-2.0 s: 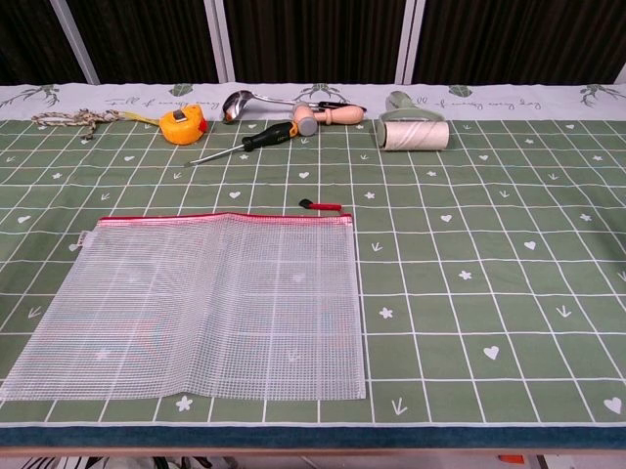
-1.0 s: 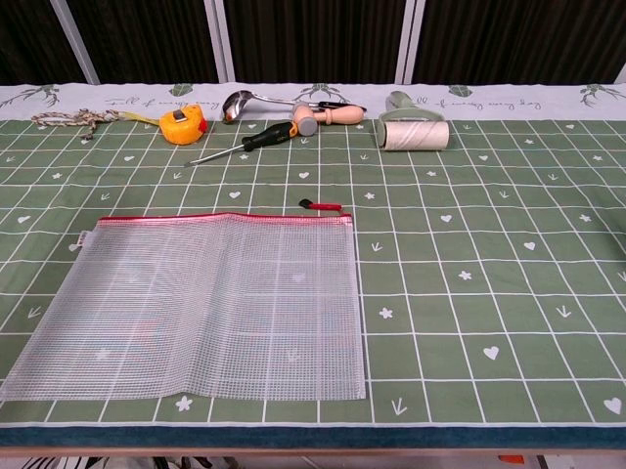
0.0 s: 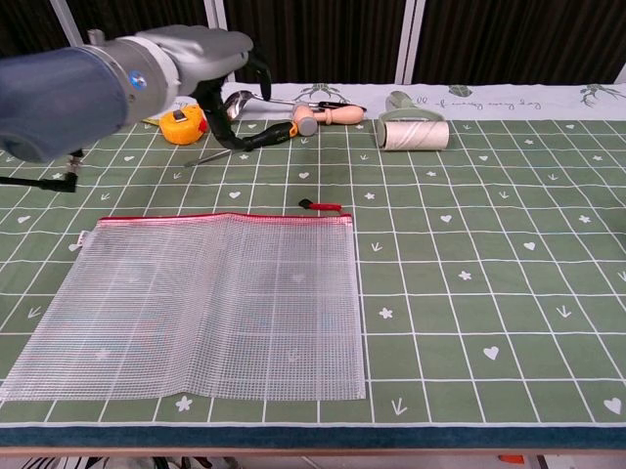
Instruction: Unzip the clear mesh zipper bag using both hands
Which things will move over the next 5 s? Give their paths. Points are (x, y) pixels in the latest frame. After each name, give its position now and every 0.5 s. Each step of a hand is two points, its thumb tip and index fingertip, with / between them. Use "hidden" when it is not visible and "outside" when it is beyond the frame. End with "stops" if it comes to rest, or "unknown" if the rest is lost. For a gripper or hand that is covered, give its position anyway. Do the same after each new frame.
clear mesh bag with red zipper: (206, 302) (206, 302) (206, 302) (206, 302) (206, 302) (206, 302) (208, 299) (234, 277) (253, 264) (267, 254) (276, 249)
left robot hand: (246, 148)/(267, 99) (292, 189)/(311, 156) (312, 219)/(326, 197) (309, 217)/(322, 200) (307, 213)/(316, 201) (308, 211)/(319, 199) (327, 170)/(336, 158) (351, 114)/(363, 102) (367, 90)/(379, 76) (378, 68)/(392, 55) (381, 59)/(396, 44)
right robot hand: outside outside outside outside outside outside outside outside outside (491, 137)/(494, 122) (433, 125)/(436, 117)

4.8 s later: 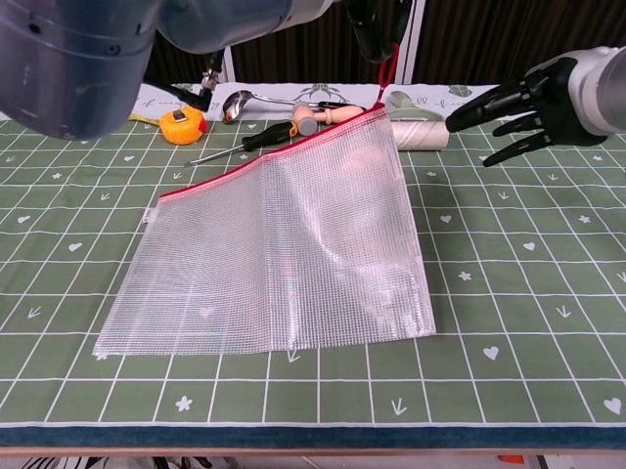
clear mesh bag with red zipper: (274, 250) (279, 248) (283, 246) (283, 246) (283, 246) (285, 243) (289, 234) (296, 223) (311, 210) (315, 183) (305, 154)
left robot hand: (381, 60)/(396, 45) (381, 58)/(396, 43) (381, 56)/(396, 41) (381, 54)/(396, 40) (382, 51)/(398, 37) (373, 54)/(388, 40) (344, 62)/(360, 49) (310, 67)/(328, 53) (293, 73)/(310, 59) (251, 66)/(268, 52) (176, 43)/(192, 28)
right robot hand: (448, 126)/(450, 118) (411, 124)/(414, 116) (384, 121)/(389, 113) (381, 117)/(385, 110) (385, 114)/(388, 108) (384, 105)/(388, 99) (381, 88)/(384, 82) (380, 68)/(384, 61) (390, 49)/(394, 43) (416, 40)/(420, 33) (442, 41)/(446, 34)

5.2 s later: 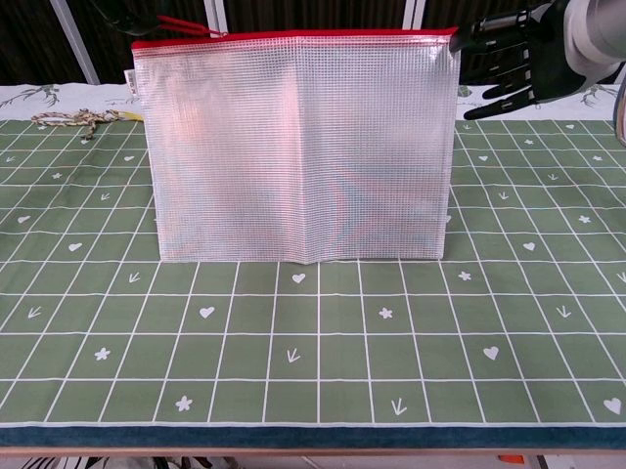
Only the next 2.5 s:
clear mesh bag with red zipper: (299, 145) (312, 132) (319, 127) (321, 130) (306, 215) (306, 215)
left robot hand: (141, 31)/(156, 17) (106, 14)/(124, 4) (87, 5)/(106, 0) (76, 4)/(96, 0) (85, 51)/(112, 0) outside
right robot hand: (451, 45)/(455, 37) (467, 40)/(471, 34) (475, 41)/(478, 34) (477, 48)/(481, 41) (454, 77)/(460, 61) (561, 128)/(583, 31)

